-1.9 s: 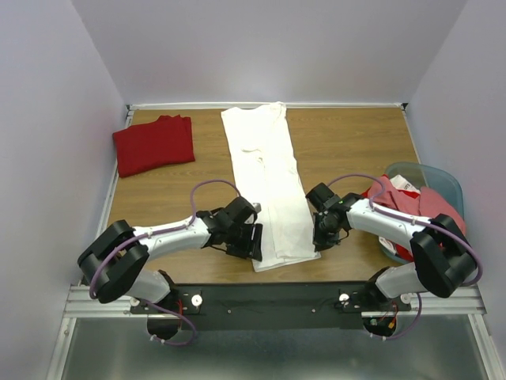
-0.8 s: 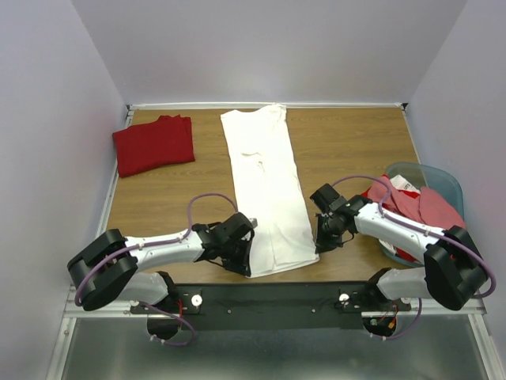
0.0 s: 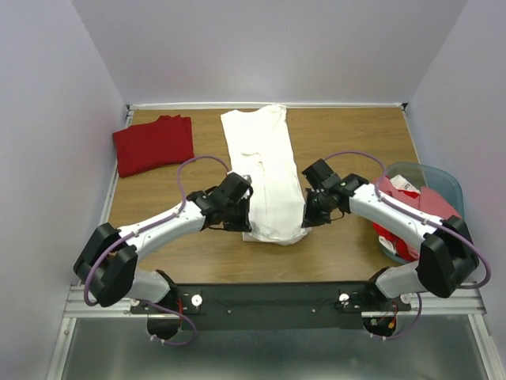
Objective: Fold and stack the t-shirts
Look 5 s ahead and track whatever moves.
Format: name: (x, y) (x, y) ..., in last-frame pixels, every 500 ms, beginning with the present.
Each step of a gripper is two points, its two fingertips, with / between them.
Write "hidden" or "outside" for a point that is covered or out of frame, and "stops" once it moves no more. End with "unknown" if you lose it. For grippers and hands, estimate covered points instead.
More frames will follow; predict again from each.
white t-shirt with black print: (266, 175) (264, 167) (263, 159) (263, 157) (263, 157) (263, 157) (263, 157) (263, 157) (263, 162) (263, 171) (264, 184)
robot's left gripper: (250, 230)/(250, 230) (244, 199)/(244, 199) (236, 170)/(236, 170) (219, 148)/(240, 145) (221, 166)/(243, 164) (226, 202)/(246, 201) (230, 203)/(246, 202) (239, 203)/(244, 203) (241, 204)/(241, 204) (240, 207)/(240, 207) (241, 213)/(241, 213)
robot's right gripper: (303, 225)/(303, 225) (296, 189)/(296, 189) (294, 163)/(294, 163) (280, 139)/(297, 142) (280, 148)/(299, 151) (293, 191)/(309, 193) (293, 197)/(306, 199) (296, 197)/(303, 198) (298, 198)/(298, 198) (305, 200)/(305, 200) (312, 206)/(312, 206)

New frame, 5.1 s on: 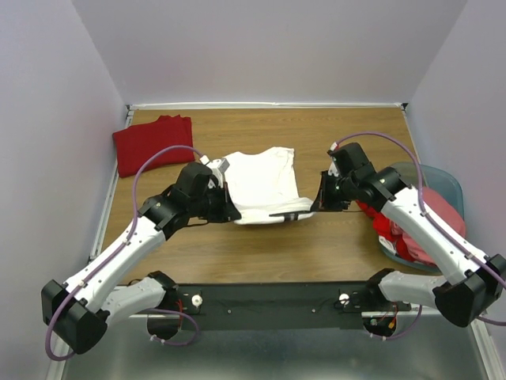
white t-shirt with black print: (265, 187) (269, 191) (272, 195) (274, 199) (277, 202) (277, 201) stops
robot's left gripper: (240, 215)/(240, 215) (245, 213)/(245, 213) (248, 220)/(248, 220) (248, 223)/(248, 223) (247, 211)/(247, 211) (244, 195)/(244, 195) (242, 192)/(243, 192) (219, 141)/(242, 137) (223, 199)/(243, 196) (234, 210)/(252, 208) (236, 210)/(253, 205)
robot's right gripper: (313, 208)/(313, 208) (316, 189)/(316, 189) (324, 202)/(324, 202) (325, 206)/(325, 206) (316, 186)/(316, 186) (307, 173)/(307, 173) (301, 169)/(301, 169) (282, 125)/(301, 129) (281, 181)/(296, 183) (279, 203)/(294, 205) (279, 208)/(294, 210)

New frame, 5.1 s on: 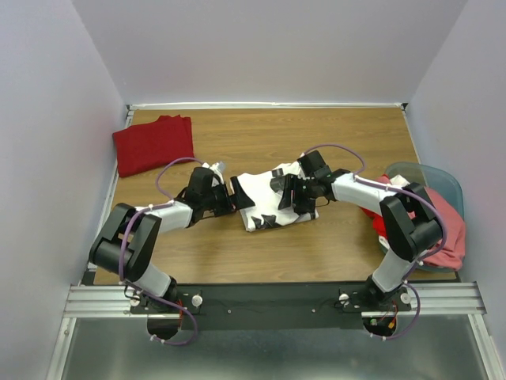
white t-shirt with black print: (275, 197) (274, 196) (267, 188) (244, 164) (214, 140) (182, 125) (171, 127) (166, 129) (156, 128) (155, 130) (155, 140)
robot's left gripper: (237, 209)/(254, 203) (251, 207)/(251, 207) (240, 187)/(240, 187) (219, 155)/(219, 155) (193, 122)/(193, 122) (166, 109)/(166, 109) (148, 117)/(148, 117) (141, 124)/(141, 124) (131, 119)/(131, 119) (130, 121)/(130, 121) (99, 128)/(123, 120)
robot's right gripper: (279, 208)/(293, 210) (279, 208)/(293, 210) (279, 206)/(294, 209) (284, 211)/(300, 214) (287, 218)/(303, 221) stops

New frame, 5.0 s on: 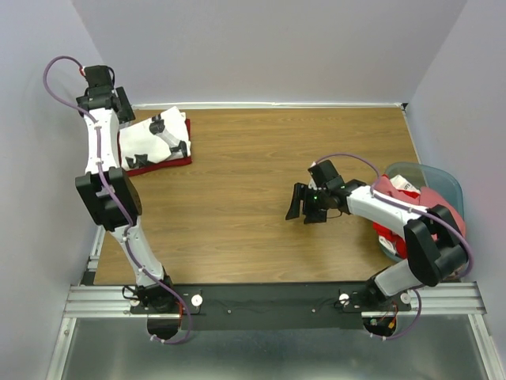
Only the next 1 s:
robot's left gripper: (99, 128)/(123, 120) (142, 132)/(168, 125) (220, 173)/(245, 172)
robot's right gripper: (287, 218)/(303, 221) (293, 205)/(310, 208) (300, 194)/(318, 197)

